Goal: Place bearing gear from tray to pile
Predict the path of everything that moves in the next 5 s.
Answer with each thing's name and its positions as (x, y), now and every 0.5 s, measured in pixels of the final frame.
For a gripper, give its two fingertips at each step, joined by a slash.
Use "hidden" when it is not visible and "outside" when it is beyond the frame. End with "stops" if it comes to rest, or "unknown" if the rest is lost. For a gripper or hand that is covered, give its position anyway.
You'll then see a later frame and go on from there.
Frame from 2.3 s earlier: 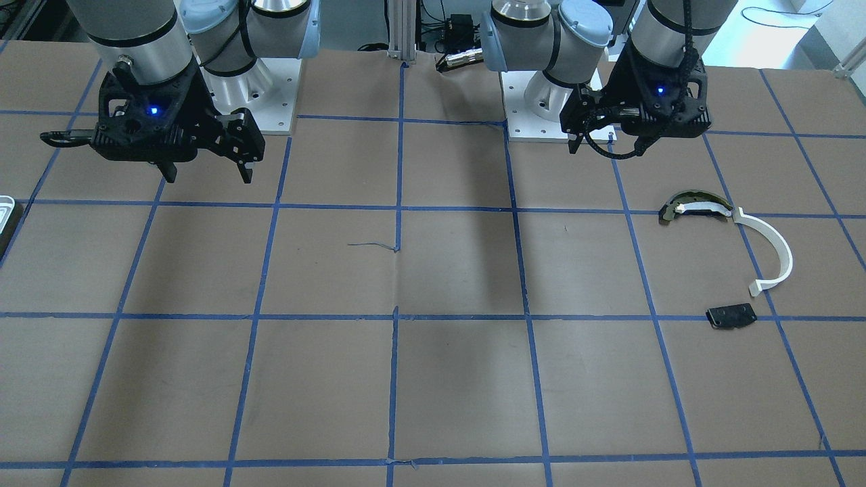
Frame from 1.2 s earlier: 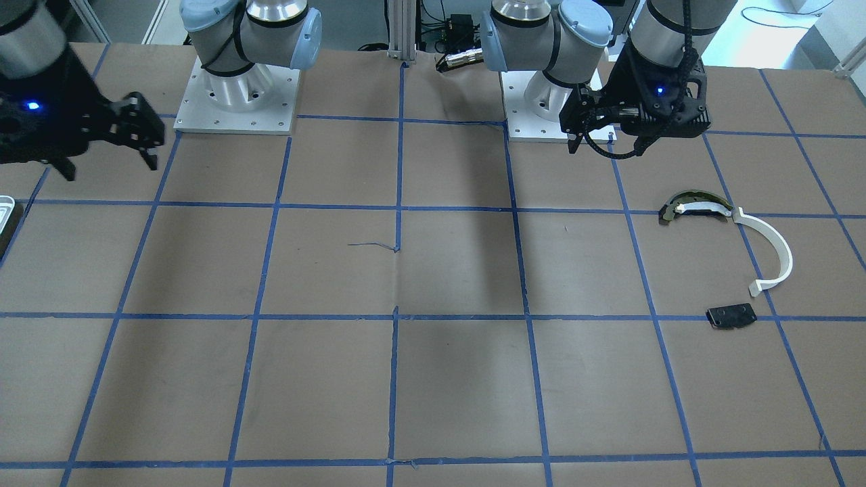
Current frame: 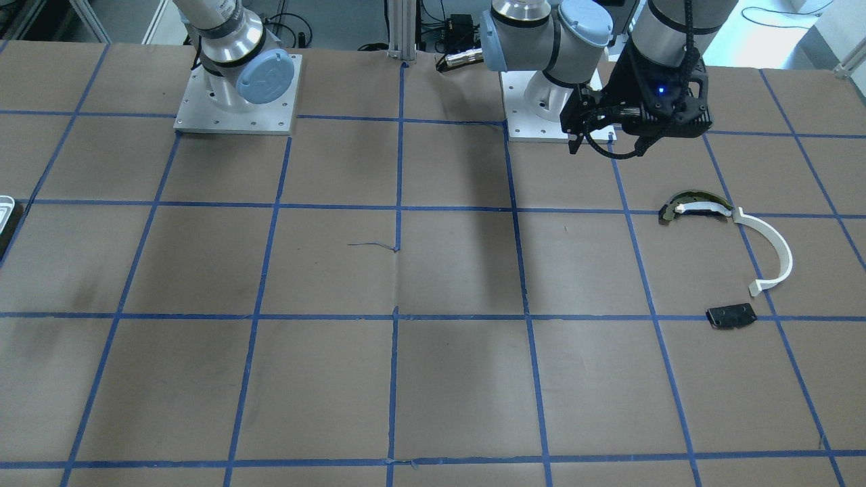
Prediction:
robot's left gripper: (633, 154)/(573, 151) (634, 155)/(574, 153) (635, 161)/(575, 159) (636, 165)/(576, 163) (637, 168)/(577, 166) (637, 170)/(577, 169) (638, 170)/(577, 169) (637, 170)/(577, 169) (637, 168)/(577, 167) (636, 167)/(575, 165) (628, 171)/(568, 168)
robot's right gripper: outside outside outside outside outside outside (31, 182)/(22, 186) (190, 187)/(181, 190) (329, 242)/(320, 243) (389, 264)/(380, 265) (389, 256)/(345, 256)

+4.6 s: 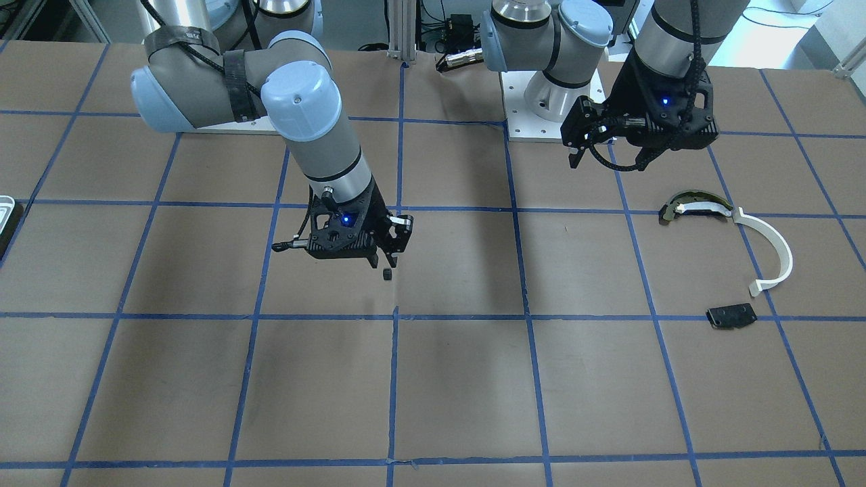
small black bearing gear: (387, 273) (401, 281) (414, 289) hidden hidden hidden hidden hidden hidden hidden hidden
robot's left gripper: (634, 168)/(573, 165) (627, 174)/(567, 171) (577, 216)/(519, 211) (497, 270)/(444, 258) (457, 296)/(410, 282) (446, 304)/(401, 290) (444, 303)/(403, 290) (443, 301)/(407, 289) (430, 298)/(419, 294) (473, 306)/(461, 303) (616, 315)/(603, 313)
robot's right gripper: (392, 263)/(378, 264) (367, 250)/(315, 251) (166, 192)/(96, 205) (6, 161)/outside outside outside outside outside outside outside outside

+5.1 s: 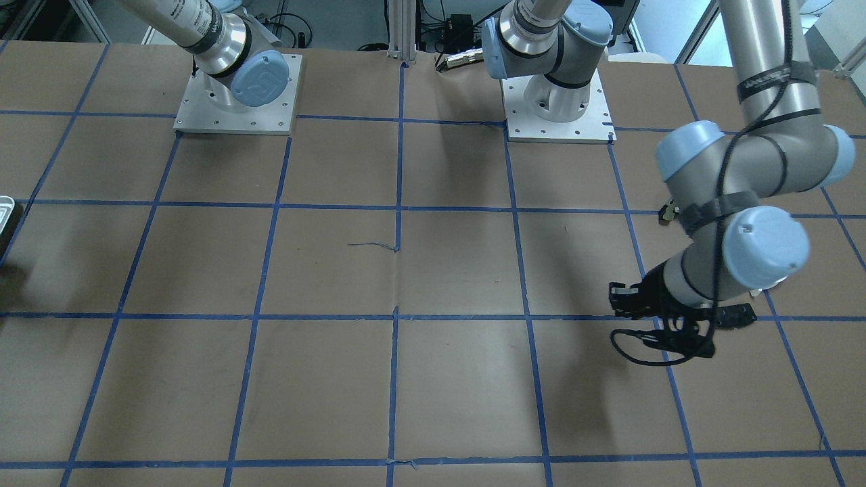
robot's left gripper: (629, 313)/(616, 311) (728, 272)/(716, 271) (746, 256)/(735, 254) (736, 262)/(726, 261) (741, 263)/(721, 261) (756, 266)/(714, 261) (744, 271)/(697, 266) (724, 274)/(673, 269) (684, 276)/(630, 272) (651, 276)/(598, 272) (617, 280)/(564, 275)
robot's right gripper: outside outside outside outside outside outside outside outside (117, 238)/(104, 250) (276, 260)/(263, 269) (358, 277)/(344, 283)

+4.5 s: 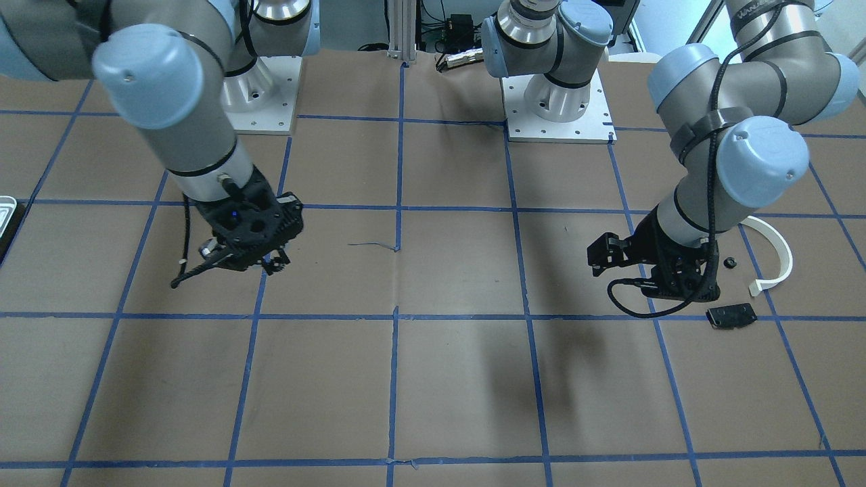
robot's left gripper: (651, 276)/(597, 272) (616, 280)/(564, 275) (602, 281)/(552, 276) (591, 282)/(541, 276) (567, 283)/(517, 274) (500, 299)/(449, 286) (438, 310)/(391, 294) (427, 313)/(383, 298) (424, 310)/(381, 295) (424, 305)/(383, 290) (411, 306)/(391, 298)
robot's right gripper: (278, 260)/(265, 269) (358, 277)/(345, 283) (401, 291)/(389, 295) (402, 290)/(373, 299) (355, 263)/(298, 279) (265, 219)/(194, 229) (246, 203)/(172, 202) (244, 192)/(170, 188) (241, 193)/(167, 188) (240, 195)/(169, 184) (241, 200)/(171, 189)

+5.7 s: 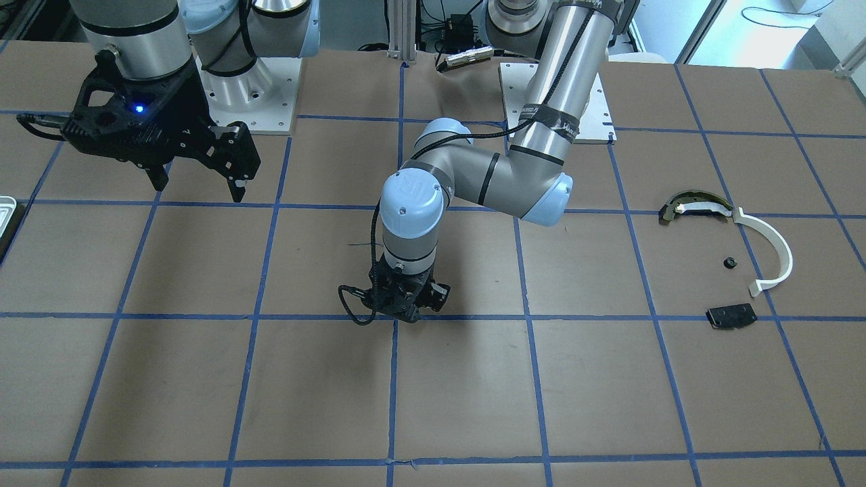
robot's left gripper: (417, 308)/(403, 303) (510, 330)/(494, 328) (643, 319)/(626, 316) (736, 282)/(720, 279) (740, 261)/(725, 259) (729, 261)/(716, 258) (728, 262)/(715, 259) (730, 259)/(716, 257) (745, 260)/(711, 255) (751, 266)/(707, 261) (747, 246)/(693, 241)

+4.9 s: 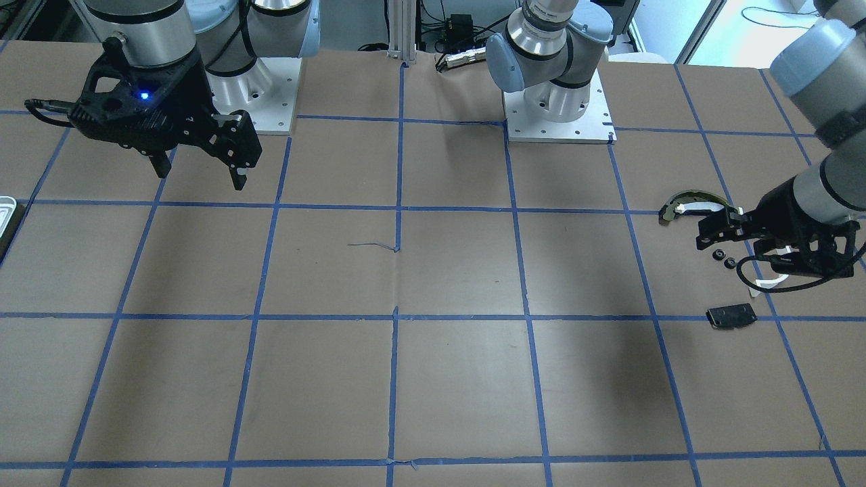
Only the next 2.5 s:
robot's left gripper: (749, 252)/(697, 246) (695, 217)/(633, 211) (654, 183)/(590, 177) (641, 182)/(578, 174) (632, 181)/(570, 175) (630, 179)/(569, 176)

